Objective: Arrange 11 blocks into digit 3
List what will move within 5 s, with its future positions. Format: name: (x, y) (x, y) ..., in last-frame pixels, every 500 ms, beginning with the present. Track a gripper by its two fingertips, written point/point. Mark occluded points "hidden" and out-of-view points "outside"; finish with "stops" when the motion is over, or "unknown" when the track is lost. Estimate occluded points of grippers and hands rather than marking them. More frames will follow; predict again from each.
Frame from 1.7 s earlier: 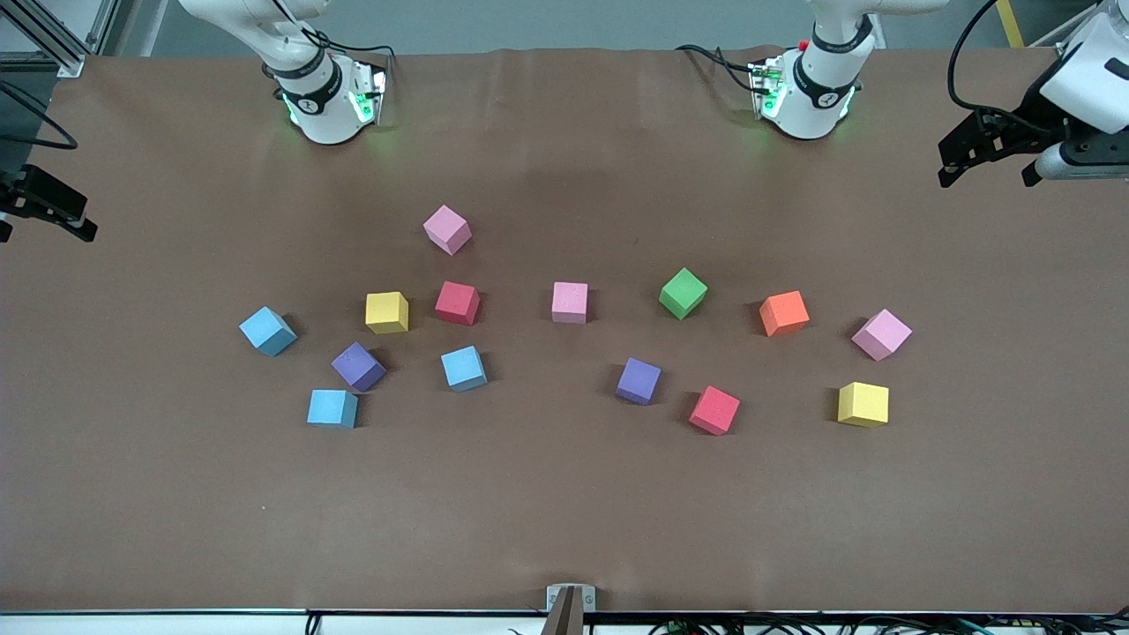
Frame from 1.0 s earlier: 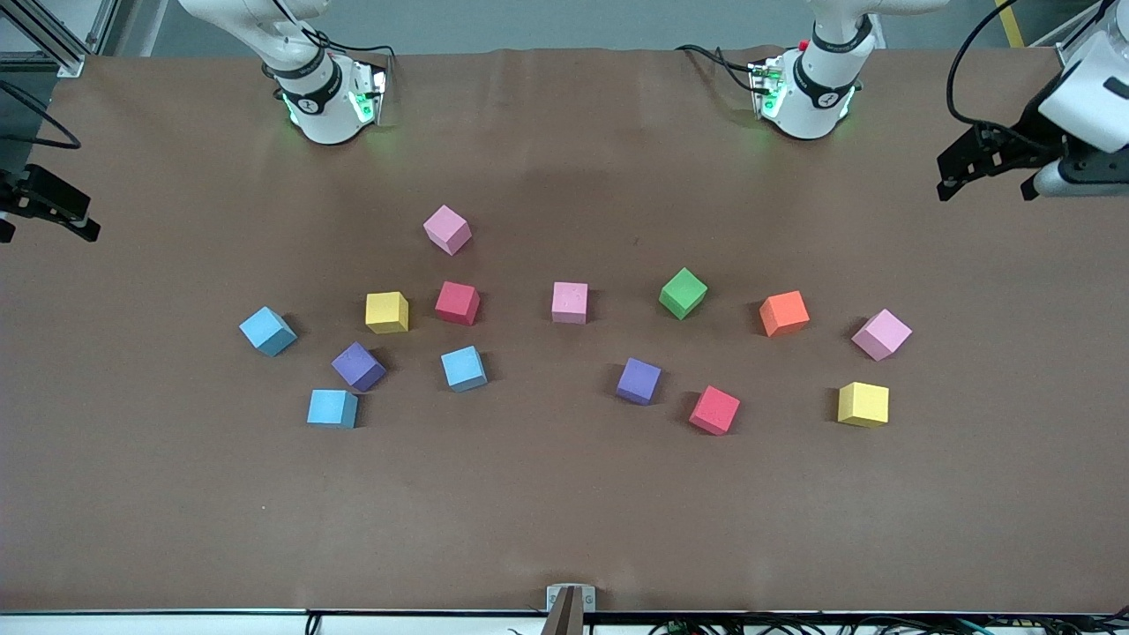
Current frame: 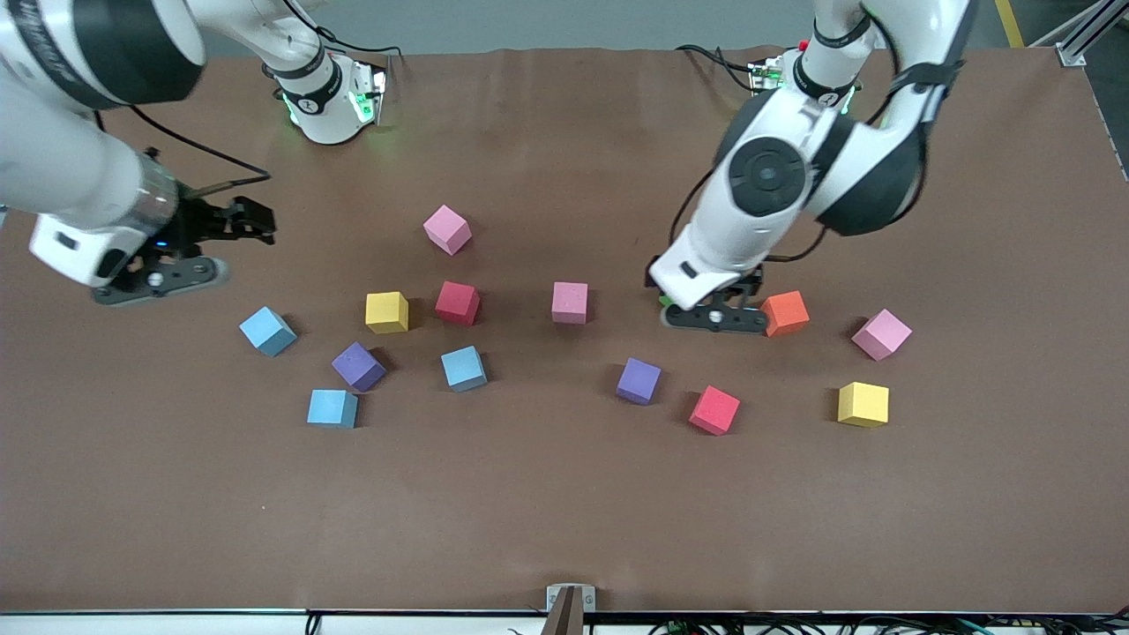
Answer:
pink cube: (570, 302) hidden hidden hidden hidden hidden (589, 238) (584, 229) (578, 219) stops
robot's left gripper: (662, 291)/(721, 296) (589, 297)/(641, 292) (558, 301)/(606, 296) (547, 296)/(592, 292) (558, 299)/(587, 296) (578, 268)/(604, 265) (571, 218)/(596, 216) (565, 208)/(590, 206) (564, 209)/(588, 208) (562, 211)/(586, 210) (550, 216)/(592, 211)
robot's right gripper: (205, 254)/(271, 238) (295, 265)/(351, 256) (358, 275)/(411, 268) (405, 294)/(454, 291) (433, 301)/(479, 301) (436, 299)/(481, 300) (435, 298)/(478, 300) (448, 302)/(476, 306) (449, 298)/(478, 304) (453, 306)/(480, 312) (450, 312)/(477, 318)

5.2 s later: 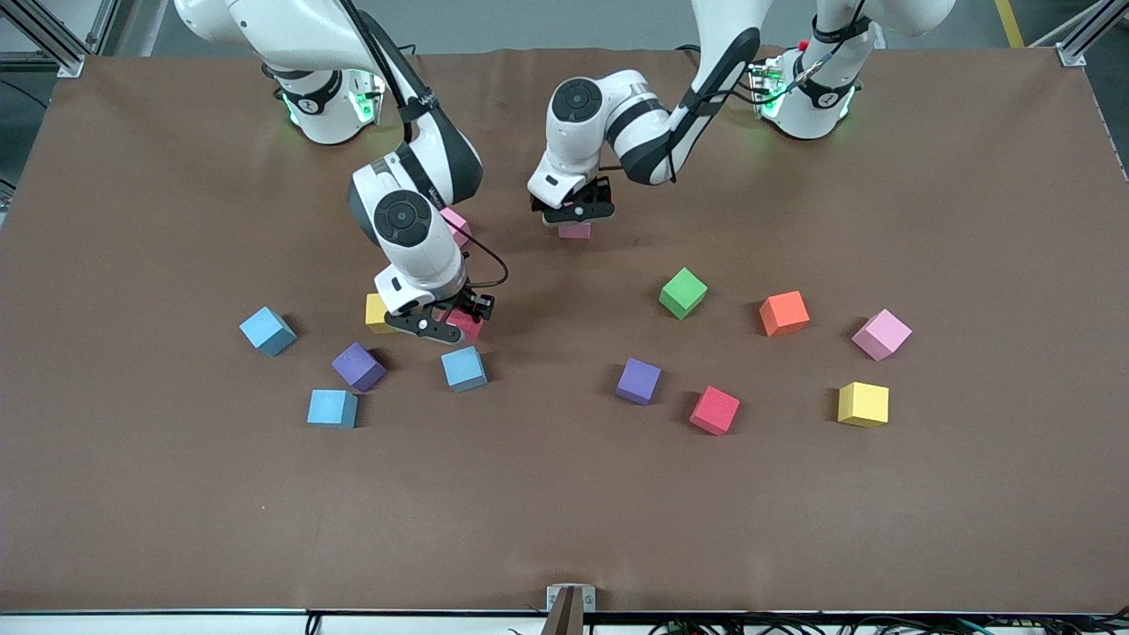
red cube: (464, 321) (479, 295) (495, 268) (508, 243) (519, 230) (528, 224) (534, 221) stops
green cube: (683, 293) (683, 293) (683, 293) (683, 293) (683, 293) (681, 294) (665, 286) (644, 273) (622, 259) (618, 243) (616, 227)
robot's left gripper: (547, 215)/(590, 209) (564, 231)/(609, 221) (630, 300)/(672, 278) (666, 307)/(703, 280) (673, 309)/(707, 280) (670, 315)/(700, 287) (671, 312)/(688, 290) (645, 295)/(657, 271) (624, 273)/(628, 248) (619, 254)/(618, 228) (625, 241)/(622, 216)
robot's right gripper: (450, 311)/(477, 318) (456, 302)/(480, 313) (488, 264)/(506, 281) (504, 228)/(515, 249) (523, 215)/(526, 238) (529, 212)/(531, 236) (537, 211)/(538, 234) (542, 210)/(543, 233) (546, 208)/(546, 231) (545, 204)/(545, 233) (542, 196)/(542, 235)

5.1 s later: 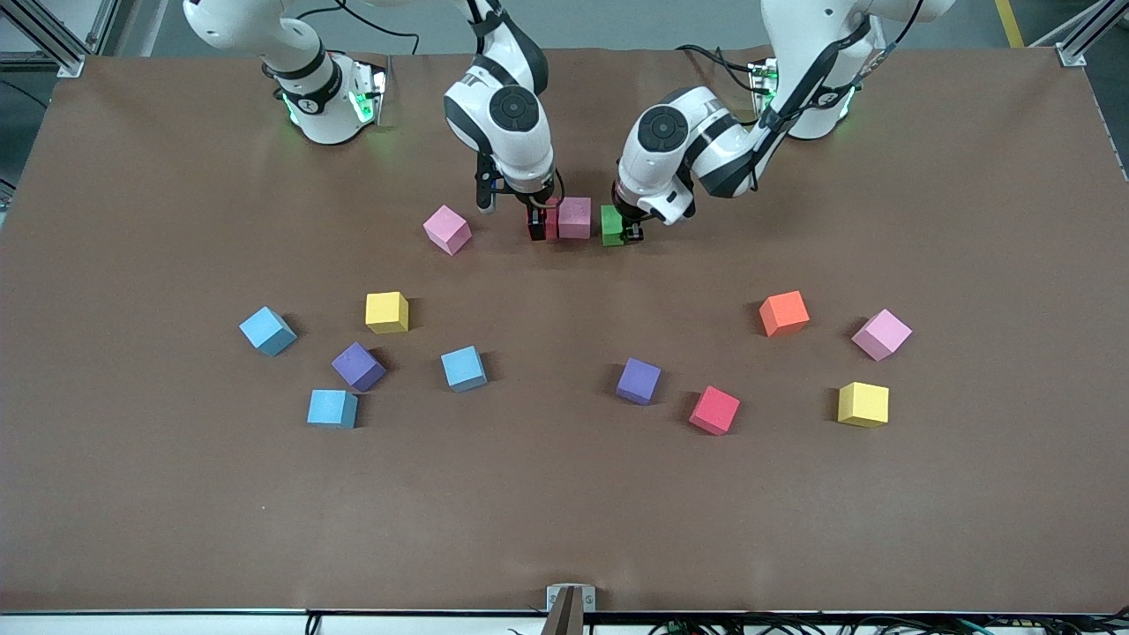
pink cube: (446, 229) (446, 229) (446, 229) (446, 229) (445, 229) (445, 229) (443, 232) (452, 244) (464, 258) hidden hidden
robot's right gripper: (540, 194)/(541, 234) (504, 192)/(521, 230) (456, 206)/(489, 235) (418, 215)/(454, 237) (420, 219)/(456, 239) (425, 218)/(461, 237) (432, 224)/(456, 236) (439, 237)/(466, 244) (458, 266)/(487, 264) (492, 272)/(519, 269) (515, 259)/(542, 257)

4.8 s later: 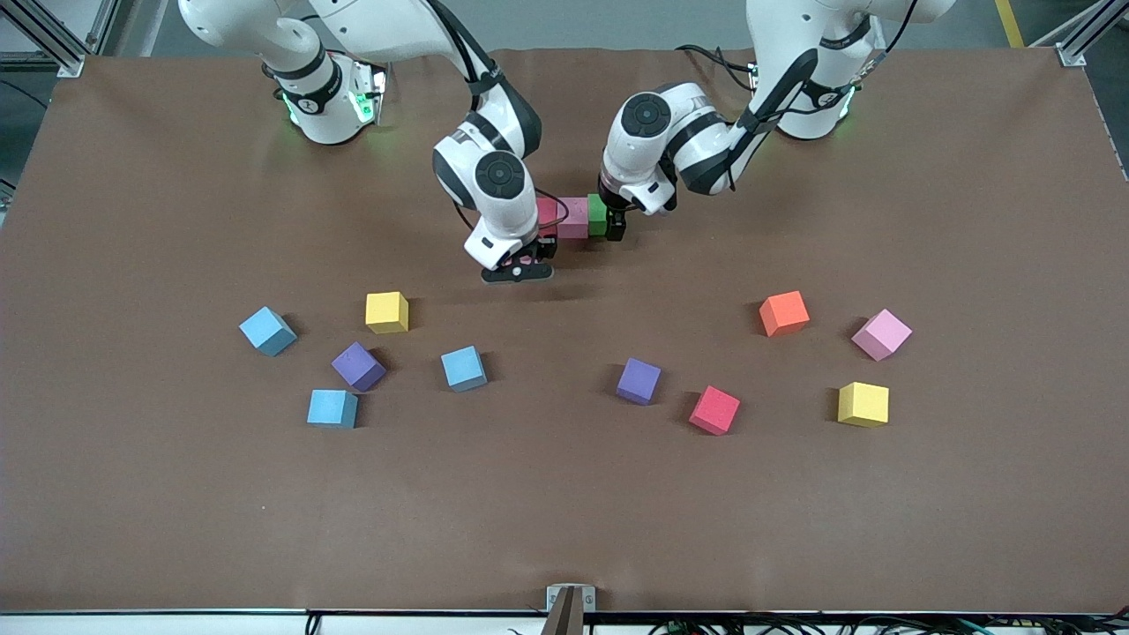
robot's left gripper: (609, 235)/(607, 196) (609, 236)/(607, 197) (614, 234)/(612, 195) (616, 242)/(612, 202) (638, 280)/(634, 236) (690, 340)/(690, 293) (748, 400)/(764, 353) (792, 430)/(826, 391) (781, 446)/(823, 414) (804, 450)/(859, 431) (886, 383)/(956, 368)
robot's right gripper: (509, 264)/(536, 261) (519, 256)/(546, 254) (522, 253)/(549, 251) (524, 251)/(550, 251) (525, 250)/(552, 249) (526, 250)/(552, 249) (523, 250)/(556, 248) (521, 254)/(564, 254) (504, 246)/(550, 247) (458, 300)/(507, 293) (443, 363)/(489, 345)

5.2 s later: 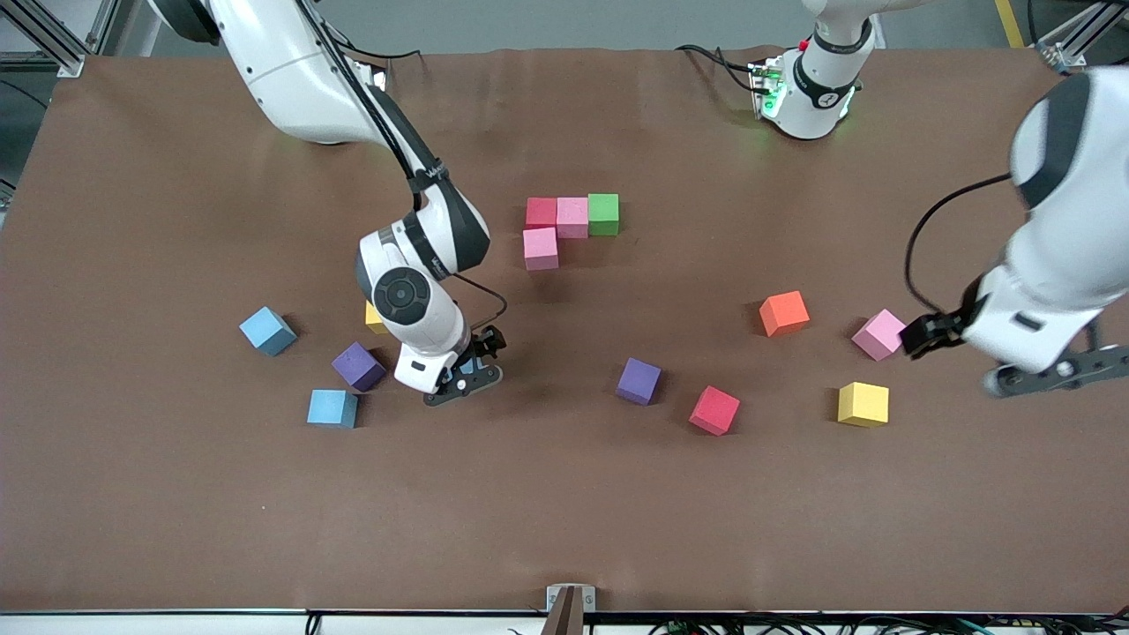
light blue cube: (464, 367) (464, 367) (464, 367) (466, 367) (466, 367) (467, 367) (469, 367) (480, 362) (522, 332) (540, 304) (542, 292)
robot's left gripper: (913, 355)/(986, 341) (950, 260)/(1025, 248) (948, 212)/(1017, 203) (923, 216)/(992, 210) (918, 215)/(987, 211) (913, 219)/(981, 215) (912, 222)/(980, 218) (911, 225)/(979, 221) (911, 227)/(978, 222) stops
robot's right gripper: (447, 373)/(492, 354) (445, 377)/(489, 359) (445, 377)/(489, 358) (440, 377)/(484, 358) (440, 376)/(485, 358) (443, 376)/(486, 357) (446, 376)/(486, 359) (463, 362)/(492, 352) (509, 327)/(538, 323) (524, 302)/(552, 298) (526, 294)/(553, 290)

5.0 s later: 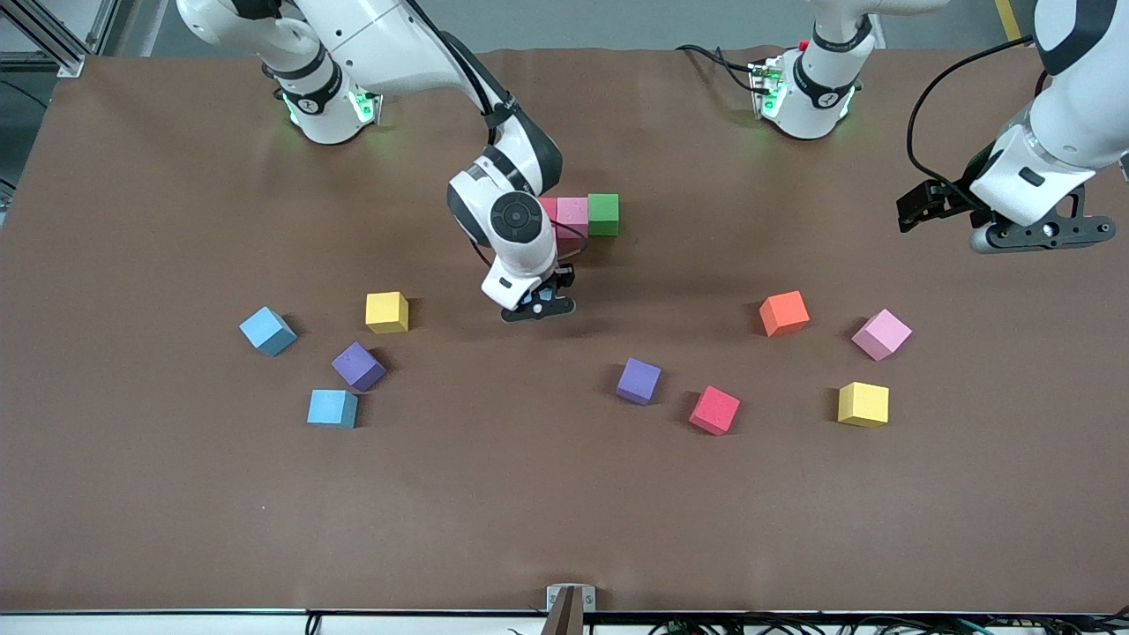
purple cube: (639, 381) (639, 381) (639, 381) (639, 381) (639, 381) (639, 381) (639, 381) (639, 381) (639, 381) (609, 340) (606, 284)
robot's left gripper: (903, 228)/(969, 223) (901, 230)/(966, 226) (894, 237)/(959, 232) (842, 282)/(903, 269) (760, 340)/(813, 318) (692, 365)/(735, 336) (632, 392)/(659, 354) (630, 395)/(651, 354) (636, 396)/(648, 370) (613, 363)/(617, 336) (609, 295)/(610, 269)
robot's right gripper: (526, 294)/(553, 289) (525, 287)/(552, 282) (526, 286)/(553, 281) (527, 285)/(554, 281) (526, 285)/(555, 280) (507, 287)/(554, 281) (422, 323)/(474, 318) (330, 371)/(380, 370) (299, 408)/(349, 406) (304, 413)/(352, 411) (313, 411)/(354, 407)

